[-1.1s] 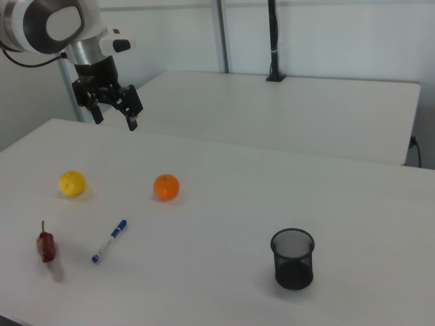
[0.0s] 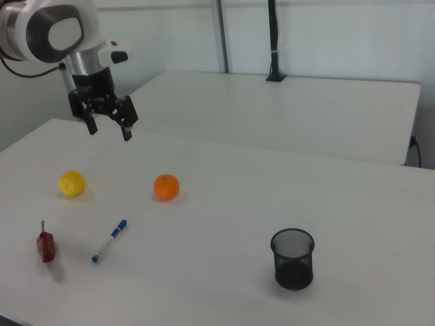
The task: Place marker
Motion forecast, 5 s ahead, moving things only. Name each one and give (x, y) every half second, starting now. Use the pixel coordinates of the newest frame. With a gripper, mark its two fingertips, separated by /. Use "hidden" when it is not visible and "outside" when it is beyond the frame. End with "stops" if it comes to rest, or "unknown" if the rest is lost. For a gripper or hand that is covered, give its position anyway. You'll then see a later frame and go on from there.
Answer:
blue and white marker: (109, 241) (109, 241) (109, 241) (110, 241) (112, 242) (113, 242) (108, 222) (102, 200) (123, 187) (146, 174) (195, 173)
gripper: (127, 139)/(96, 133) (124, 177)/(93, 174) (130, 209)/(101, 206) (132, 222)/(104, 219) (127, 231)/(107, 229) (120, 234)/(115, 234) (120, 227)/(115, 226) (114, 194)/(109, 193) (120, 171)/(115, 170) (143, 163)/(138, 161) (199, 158)/(193, 157)

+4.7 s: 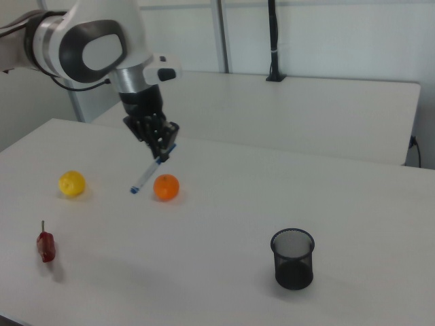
blue and white marker: (154, 169) (217, 175) (271, 184) (297, 201) (297, 220) (297, 238) (296, 251) stops
gripper: (164, 160)/(159, 158) (220, 159)/(215, 157) (283, 173)/(277, 171) (305, 189)/(299, 188) (305, 212)/(300, 211) (307, 219)/(295, 215) (312, 219)/(286, 212) (312, 199)/(280, 189) (260, 165)/(234, 149) (184, 144)/(158, 132) (145, 136)/(116, 128)

